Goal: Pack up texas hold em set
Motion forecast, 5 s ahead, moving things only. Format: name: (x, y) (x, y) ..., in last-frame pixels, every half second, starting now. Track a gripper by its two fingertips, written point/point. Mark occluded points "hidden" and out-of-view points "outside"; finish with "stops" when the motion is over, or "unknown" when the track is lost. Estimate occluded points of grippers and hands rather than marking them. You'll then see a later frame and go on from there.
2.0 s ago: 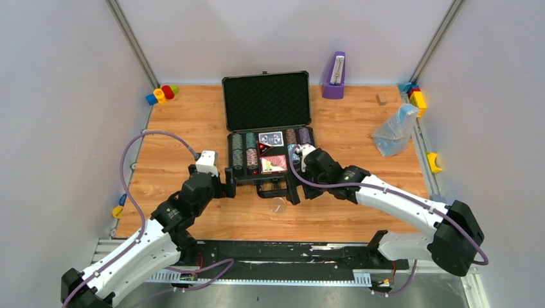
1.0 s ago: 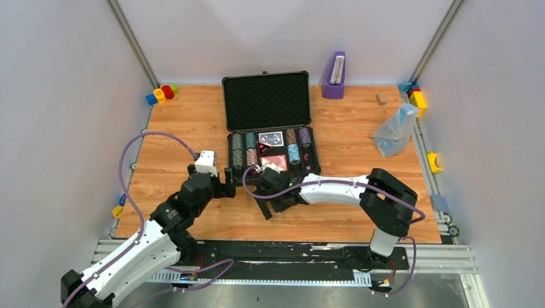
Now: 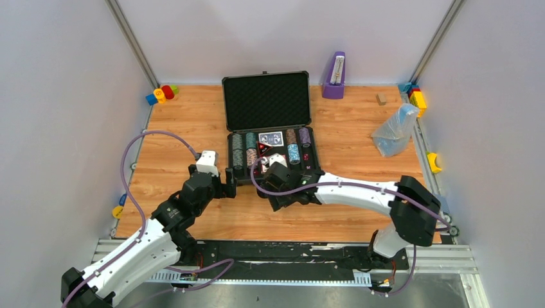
black poker case: (270, 131) (270, 131) (270, 131) (270, 131) (270, 131) (270, 131) (270, 131) (270, 134) (273, 152) stops
robot's left gripper: (212, 177)/(236, 179) (212, 177)/(236, 179) (212, 177)/(236, 179) (212, 177)/(236, 179) (212, 177)/(236, 179) (212, 177)/(235, 179) (211, 177)/(235, 179) (210, 177)/(234, 178) (200, 167)/(223, 165) (213, 169)/(236, 165) (228, 165)/(242, 155)
robot's right gripper: (273, 204)/(285, 197) (282, 166)/(295, 162) (273, 144)/(286, 142) (273, 145)/(294, 141) (294, 122)/(314, 125) (326, 97)/(327, 97) (305, 99)/(305, 99) (304, 97)/(304, 97) (286, 114)/(286, 114) (299, 128)/(317, 134) (304, 153)/(318, 159)

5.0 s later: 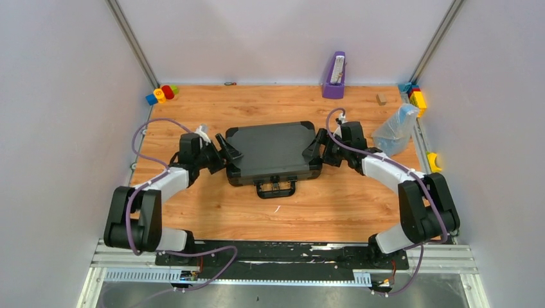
black poker case: (273, 156) (292, 144) (293, 145) (287, 145) stops
robot's left gripper: (229, 164)/(242, 155) (253, 129)/(262, 126) (243, 138)/(261, 134) (246, 169)/(258, 166) (246, 176)/(257, 173) (252, 181)/(262, 178) (258, 183)/(265, 181) (266, 177)/(269, 175) (268, 174)/(269, 173) (268, 170)/(271, 168) (271, 162)/(274, 161)
robot's right gripper: (304, 153)/(318, 159) (319, 160)/(329, 164) (315, 165)/(325, 169) (304, 173)/(319, 179) (310, 150)/(320, 152) (294, 155)/(294, 155) (291, 153)/(291, 153) stops

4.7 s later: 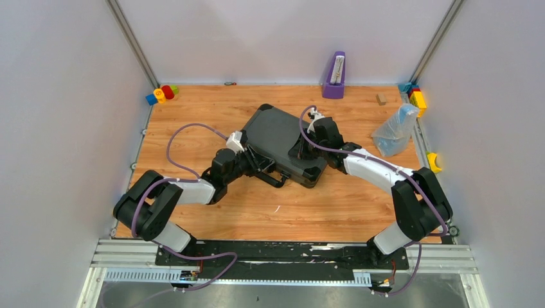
robot's left gripper: (270, 162)/(274, 160) (271, 164)/(272, 164) (266, 172)/(266, 172) (266, 169)/(266, 169) (268, 172)/(268, 172) (269, 172)/(269, 172) (272, 170)/(272, 170) (271, 167)/(271, 167) (264, 166)/(264, 166) (262, 166)/(263, 166) (233, 170)/(244, 169)

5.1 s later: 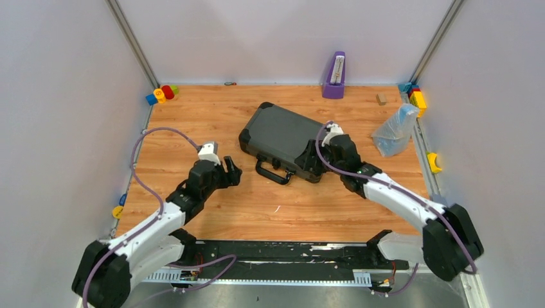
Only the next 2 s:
robot's left gripper: (224, 172)/(241, 170) (204, 165)/(227, 165) (194, 152)/(220, 156) (181, 153)/(205, 153) (185, 151)/(209, 152)
robot's right gripper: (295, 160)/(307, 160) (328, 154)/(348, 155) (353, 150)/(376, 152) (356, 149)/(377, 152) (362, 148)/(384, 152)

